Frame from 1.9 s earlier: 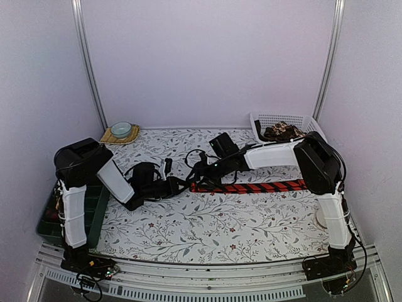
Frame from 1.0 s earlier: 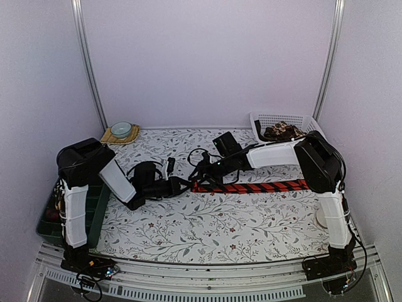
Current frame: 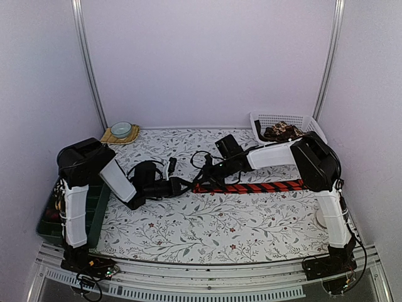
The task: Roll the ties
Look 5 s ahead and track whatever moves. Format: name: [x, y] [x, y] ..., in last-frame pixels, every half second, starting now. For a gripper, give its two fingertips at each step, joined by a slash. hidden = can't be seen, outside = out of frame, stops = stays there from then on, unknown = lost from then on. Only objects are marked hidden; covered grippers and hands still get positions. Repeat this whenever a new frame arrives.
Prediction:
robot's left gripper: [191, 186]/[193, 186] [184, 188]/[190, 186] [180, 181]/[192, 189] [189, 180]/[197, 192] [193, 188]/[197, 196] [196, 195]/[198, 198] [185, 187]/[195, 201] [185, 185]/[197, 201] [193, 179]/[198, 201] [196, 186]/[197, 207] [199, 191]/[199, 204]
robot's right gripper: [194, 182]/[198, 186] [195, 188]/[198, 190] [196, 189]/[197, 190] [194, 186]/[195, 187] [195, 188]/[195, 189] [196, 189]/[197, 190] [200, 193]/[201, 194] [203, 194]/[205, 196] [202, 193]/[205, 195] [201, 192]/[201, 193] [200, 192]/[202, 194]

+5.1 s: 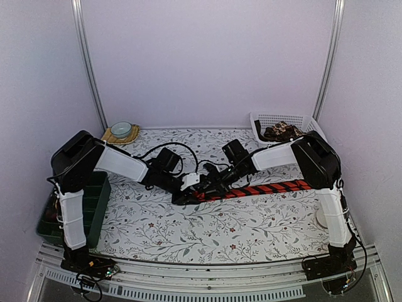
robot's left gripper: [199, 193]/[199, 203] [198, 192]/[198, 203] [194, 190]/[196, 205] [194, 187]/[198, 203] [197, 188]/[200, 198] [197, 189]/[200, 198] [193, 188]/[197, 198] [193, 188]/[196, 195] [187, 181]/[193, 189] [187, 180]/[194, 182] [193, 187]/[201, 186]
robot's right gripper: [199, 191]/[203, 194] [200, 191]/[204, 194] [203, 191]/[204, 192] [203, 191]/[205, 192] [202, 190]/[205, 192] [202, 190]/[205, 191] [201, 188]/[204, 190] [201, 187]/[204, 189] [204, 185]/[206, 186] stops

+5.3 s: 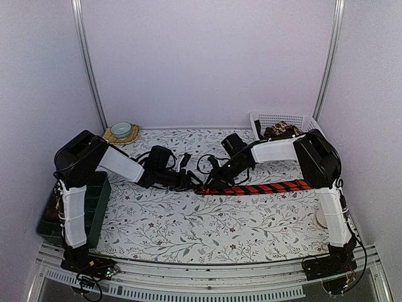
red and black striped tie: [257, 189] [257, 189] [258, 188] [258, 188] [257, 188] [254, 189] [249, 190] [247, 191] [247, 191] [246, 191] [243, 191]
robot's left gripper: [195, 187]/[202, 185] [197, 188]/[202, 185] [197, 190]/[201, 188] [199, 191]/[200, 191] [192, 188]/[193, 188] [183, 186]/[184, 186] [176, 186]/[176, 186] [175, 185]/[176, 185] [173, 185]/[174, 186] [170, 185]/[173, 186] [166, 185]/[172, 187]
robot's right gripper: [206, 187]/[208, 188] [206, 187]/[208, 188] [206, 187]/[208, 188] [204, 186]/[208, 188] [203, 182]/[213, 185] [209, 184]/[218, 184] [192, 199]/[200, 187] [190, 195]/[196, 177] [188, 193]/[194, 174] [188, 198]/[192, 180] [188, 198]/[191, 185]

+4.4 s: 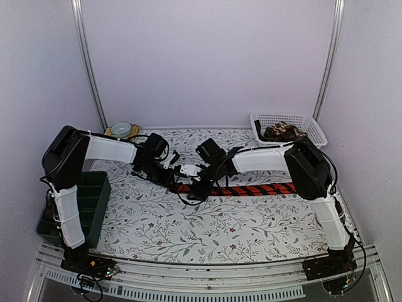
red and black striped tie: [246, 191] [244, 191] [242, 191] [242, 191] [242, 191] [241, 191] [239, 191] [238, 191] stops
robot's left gripper: [171, 185]/[174, 186] [166, 185]/[172, 186] [165, 185]/[173, 187] [167, 185]/[174, 185] [168, 186]/[175, 186] [171, 186]/[173, 186] [169, 185]/[170, 185] [163, 188]/[170, 191] [158, 187]/[166, 190] stops
robot's right gripper: [189, 199]/[193, 180] [188, 198]/[191, 185] [189, 197]/[191, 187] [189, 196]/[191, 187] [189, 193]/[191, 186] [188, 193]/[190, 185] [186, 197]/[192, 181] [191, 201]/[199, 188] [179, 198]/[183, 185] [166, 179]/[169, 175] [171, 178]/[172, 178]

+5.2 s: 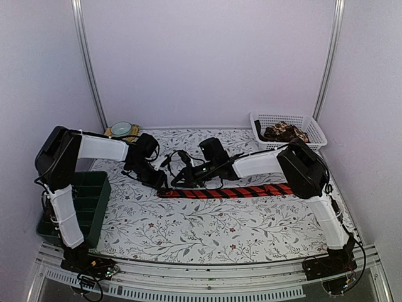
robot's left gripper: [159, 187]/[167, 190] [159, 187]/[167, 189] [159, 187]/[167, 189] [159, 184]/[167, 186] [152, 190]/[161, 188] [157, 192]/[164, 188] [160, 195]/[165, 190] [162, 195]/[166, 190] [162, 195]/[165, 191] [163, 194]/[163, 194] [153, 189]/[153, 189]
robot's right gripper: [172, 183]/[174, 184] [171, 184]/[172, 184] [172, 189]/[173, 190] [172, 190]/[173, 191] [172, 191]/[173, 191] [172, 191]/[173, 192] [172, 191]/[173, 192] [172, 192]/[173, 192] [172, 192]/[173, 193] [172, 192]/[173, 192] [176, 184]/[185, 188]

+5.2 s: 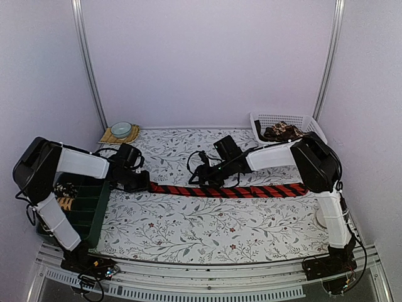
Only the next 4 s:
red and black striped tie: [232, 193] [231, 192] [231, 192] [233, 192] [234, 192] [236, 192] [237, 192] [239, 191] [243, 191]
robot's left gripper: [149, 187]/[149, 187] [145, 183]/[146, 183] [148, 183]/[149, 183] [153, 183]/[154, 183] [150, 185]/[150, 185] [151, 187]/[152, 188] [153, 187]/[154, 189] [155, 186]/[159, 191] [161, 184]/[167, 190]
robot's right gripper: [190, 183]/[200, 186] [198, 183]/[210, 183] [201, 183]/[214, 180] [202, 183]/[215, 180] [209, 180]/[222, 178] stops

